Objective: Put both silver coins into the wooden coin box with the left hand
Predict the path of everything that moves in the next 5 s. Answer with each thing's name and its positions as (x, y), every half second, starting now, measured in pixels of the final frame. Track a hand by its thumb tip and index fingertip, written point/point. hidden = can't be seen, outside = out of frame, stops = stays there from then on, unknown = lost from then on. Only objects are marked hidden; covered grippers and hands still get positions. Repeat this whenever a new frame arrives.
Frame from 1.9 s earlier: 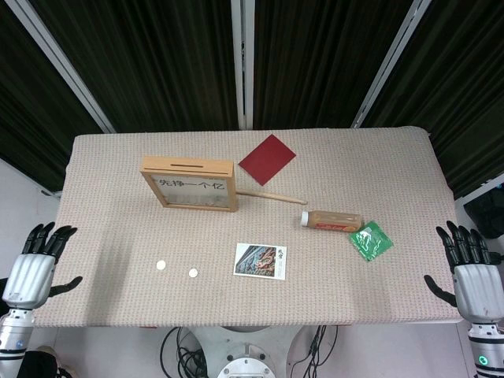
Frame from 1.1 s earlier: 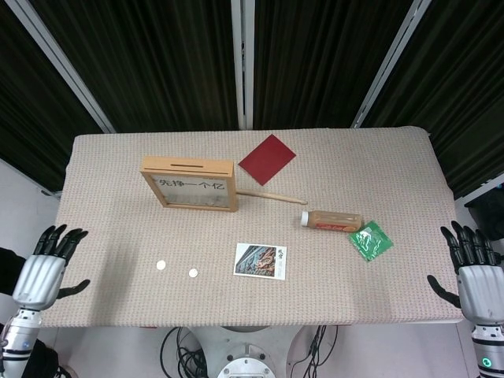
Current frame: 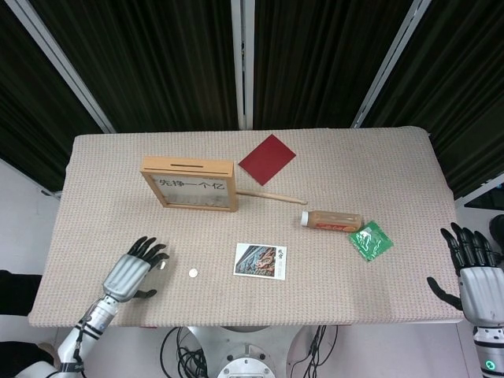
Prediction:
silver coin: (161, 265) (161, 265) (161, 265) (161, 265) (161, 265) (161, 265) (161, 266) (162, 266) (162, 265) (163, 263) (156, 255)
left robot hand: (156, 291)/(168, 257) (157, 282)/(163, 263) (157, 279)/(163, 264) (157, 277)/(162, 263) (157, 274)/(161, 264) (158, 271)/(161, 264) (161, 269)/(163, 263) (165, 269)/(167, 256) (165, 268)/(165, 260) (164, 265)/(164, 259) (157, 257)/(158, 253)

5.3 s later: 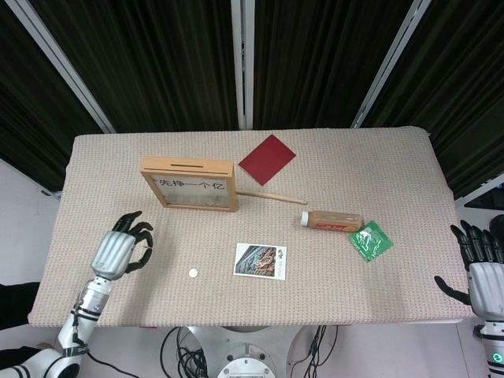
silver coin: (149, 247) (131, 196) (176, 165) (184, 163) (184, 165) hidden hidden hidden hidden hidden hidden
left robot hand: (150, 250)/(150, 246) (133, 198)/(134, 195) (175, 167)/(176, 163) (184, 165)/(184, 161) (184, 166)/(185, 163) (187, 166)/(188, 152) (179, 174)/(184, 162) (160, 238)/(166, 229) (175, 278)/(182, 261) (183, 288)/(193, 267) (187, 285)/(193, 271)

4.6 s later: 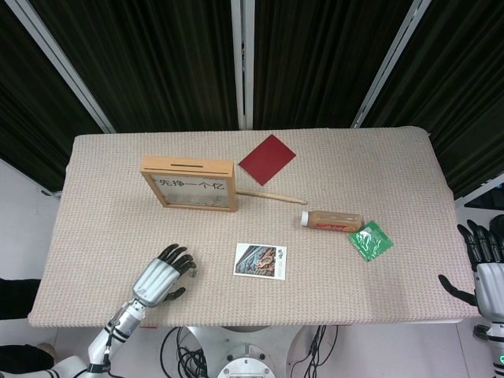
silver coin: (193, 273) (193, 273) (193, 273) (193, 273) (193, 273) (193, 273) hidden hidden hidden hidden (160, 232)
left robot hand: (184, 289)/(194, 267) (187, 283)/(193, 272) (188, 282)/(192, 272) (189, 280)/(192, 272) (191, 279)/(194, 271) (193, 276)/(195, 270) (195, 272)/(197, 267) (195, 269)/(197, 264) (194, 268)/(197, 262) (192, 265)/(194, 260) (160, 234)/(161, 230)

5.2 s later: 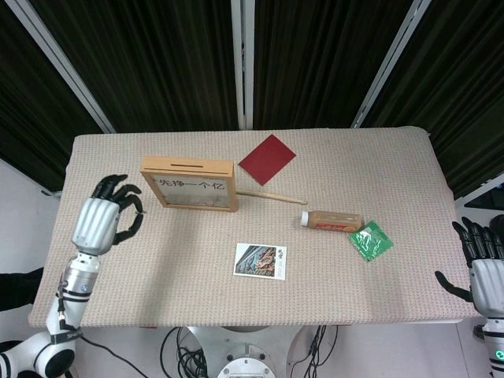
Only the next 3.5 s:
silver coin: (142, 213) (157, 172) (180, 164) (187, 163) (187, 164) (184, 165) hidden hidden
left robot hand: (140, 215)/(141, 211) (157, 174)/(157, 169) (179, 167)/(179, 162) (186, 165)/(186, 161) (187, 166)/(187, 162) (184, 166)/(184, 160) (180, 169)/(180, 148) (170, 190)/(172, 153)
right robot hand: (436, 272)/(454, 223) (440, 272)/(458, 222) (442, 272)/(459, 222) (444, 272)/(462, 223) stops

